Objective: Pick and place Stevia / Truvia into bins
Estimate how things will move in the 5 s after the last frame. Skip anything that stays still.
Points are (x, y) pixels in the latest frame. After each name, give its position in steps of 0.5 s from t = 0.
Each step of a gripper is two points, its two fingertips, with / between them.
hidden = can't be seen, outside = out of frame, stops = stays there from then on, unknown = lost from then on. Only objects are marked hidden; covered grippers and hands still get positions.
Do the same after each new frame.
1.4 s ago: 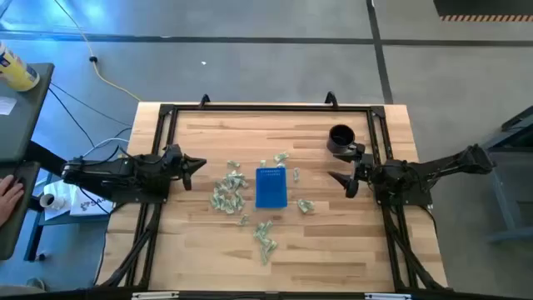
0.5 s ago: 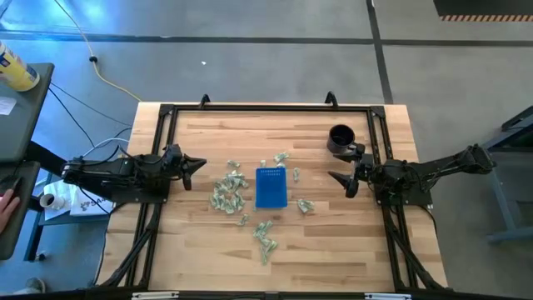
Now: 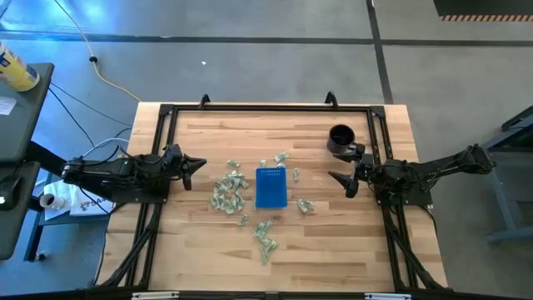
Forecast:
robot's left gripper: (206, 160)/(207, 162) (206, 160)/(207, 162) (206, 160)/(207, 162) (206, 160)/(207, 162) (208, 165)/(209, 165) (203, 147)/(203, 147) (196, 136)/(195, 136) (200, 141)/(199, 141) (200, 142)/(200, 142) (202, 146)/(202, 146) (203, 148)/(203, 148)
robot's right gripper: (328, 172)/(332, 156) (328, 172)/(332, 156) (328, 172)/(332, 156) (328, 172)/(332, 156) (328, 172)/(332, 156) (328, 170)/(333, 154) (352, 139)/(348, 135) (361, 127)/(359, 126) (326, 161)/(334, 154) (327, 205)/(330, 190) (311, 211)/(313, 197)

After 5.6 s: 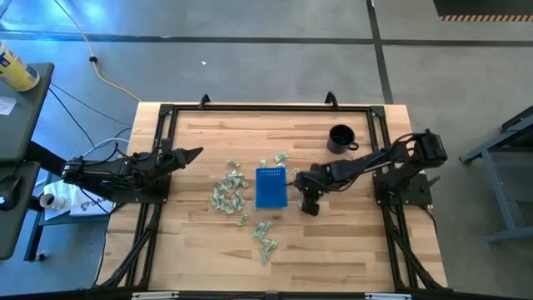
green sweetener packet: (233, 164) (233, 164) (233, 164) (233, 164) (233, 164) (233, 164) hidden hidden hidden hidden (271, 203)
robot's left gripper: (203, 149)/(203, 148) (203, 149)/(203, 149) (205, 153)/(205, 153) (208, 162)/(208, 162) (220, 156)/(223, 161) (237, 158)/(236, 166) (235, 160)/(234, 166) (253, 155)/(253, 156) (268, 187)/(268, 190) (252, 166)/(252, 173) (221, 155)/(224, 161)
robot's right gripper: (303, 195)/(303, 194) (275, 171)/(275, 171) (276, 190)/(279, 183) (314, 207)/(319, 194) (328, 210)/(334, 197) (336, 223)/(343, 211) (335, 225)/(343, 213) (334, 222)/(341, 210) (328, 210)/(334, 197) (313, 192)/(317, 179) (291, 162)/(289, 149)

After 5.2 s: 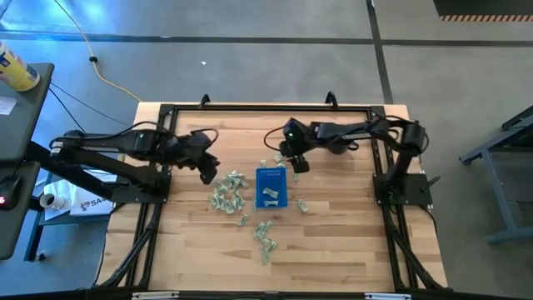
green sweetener packet: (281, 157) (280, 154) hidden (269, 196) stops
green sweetener packet: (296, 174) (296, 174) (296, 174) (296, 174) hidden hidden hidden hidden (262, 187) stops
robot's right gripper: (285, 161)/(282, 149) (282, 155)/(280, 149) (282, 146)/(282, 146) (271, 184)/(271, 180) (289, 165)/(293, 154) (292, 176)/(299, 168) (300, 175)/(301, 175) (271, 177)/(271, 176) (287, 185)/(289, 173) (299, 219)/(303, 206) (298, 210)/(305, 198)

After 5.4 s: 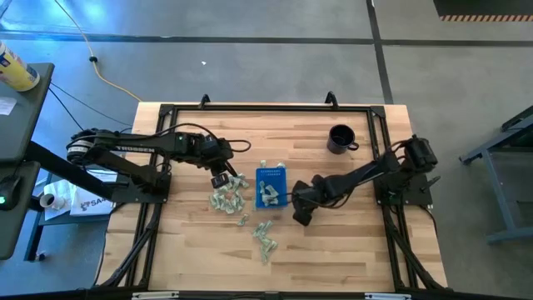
robot's left gripper: (225, 161)/(228, 167) (218, 162)/(220, 169) (218, 170)/(220, 176) (225, 173)/(224, 180) (227, 171)/(226, 177) (230, 169)/(227, 181) (222, 171)/(219, 180) (221, 168)/(221, 171) (232, 164)/(231, 169) (241, 155)/(240, 168) (240, 163)/(239, 169)
robot's right gripper: (301, 205)/(302, 202) (275, 179)/(275, 177) (282, 180)/(287, 167) (313, 201)/(316, 186) (319, 210)/(324, 196) (317, 207)/(322, 193) stops

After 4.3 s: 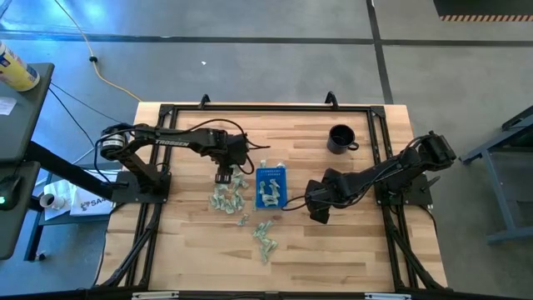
blue plastic bin: (271, 187) (271, 187) (271, 187) (271, 187) (271, 187) (271, 187) (276, 194) (280, 199) stops
green sweetener packet: (274, 191) (274, 191) (274, 191) (274, 191) (274, 191) (274, 191) (278, 195) (281, 198) stops
green sweetener packet: (271, 203) (271, 203) (271, 203) (271, 203) (271, 203) (271, 203) (275, 208) (278, 212) stops
green sweetener packet: (269, 197) (269, 197) (269, 197) (269, 197) (269, 197) (269, 197) (273, 202) (277, 206) stops
green sweetener packet: (262, 187) (262, 187) (262, 187) (262, 187) (262, 187) (262, 187) (266, 192) (270, 195) stops
green sweetener packet: (275, 183) (275, 183) (275, 183) (275, 183) (275, 183) (275, 183) (277, 188) (279, 193) stops
green sweetener packet: (235, 175) hidden hidden hidden hidden (267, 193) (271, 197) (274, 201) stops
robot's left gripper: (233, 158)/(231, 171) (239, 162)/(237, 172) (239, 164)/(239, 165) (268, 168)/(268, 170) (267, 177)/(268, 183) (254, 152)/(256, 156) (264, 176)/(265, 180) (263, 158)/(263, 164) (283, 157)/(280, 168) (285, 163)/(282, 173) (281, 163)/(281, 165)
robot's right gripper: (314, 204)/(320, 190) (315, 205)/(320, 191) (314, 204)/(320, 189) (314, 200)/(319, 185) (310, 188)/(314, 173) (305, 184)/(310, 169) (305, 184)/(310, 169) (309, 187)/(314, 172) (317, 200)/(322, 185) (323, 208)/(329, 193) (322, 206)/(328, 192)

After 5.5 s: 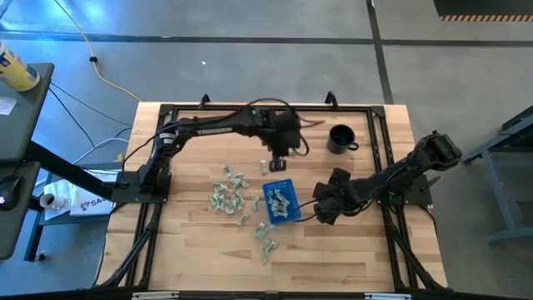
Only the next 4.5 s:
green sweetener packet: hidden hidden (272, 193) (272, 193) (272, 193) (272, 193) (272, 193) (272, 193) (272, 193) (282, 189)
green sweetener packet: (263, 167) hidden hidden hidden hidden hidden hidden hidden (288, 206) (296, 207)
robot's left gripper: (288, 156)/(288, 157) (276, 194)/(276, 197) (261, 174)/(263, 187) (256, 158)/(264, 163) (256, 159)/(269, 163) (260, 165)/(267, 169) (268, 161)/(268, 163) (278, 197)/(278, 201) (249, 185)/(252, 192) (268, 189)/(269, 193)
robot's right gripper: (321, 201)/(326, 186) (334, 205)/(340, 191) (322, 200)/(329, 187) (324, 184)/(332, 172) (318, 173)/(328, 162) (319, 173)/(328, 161) (319, 177)/(327, 166) stops

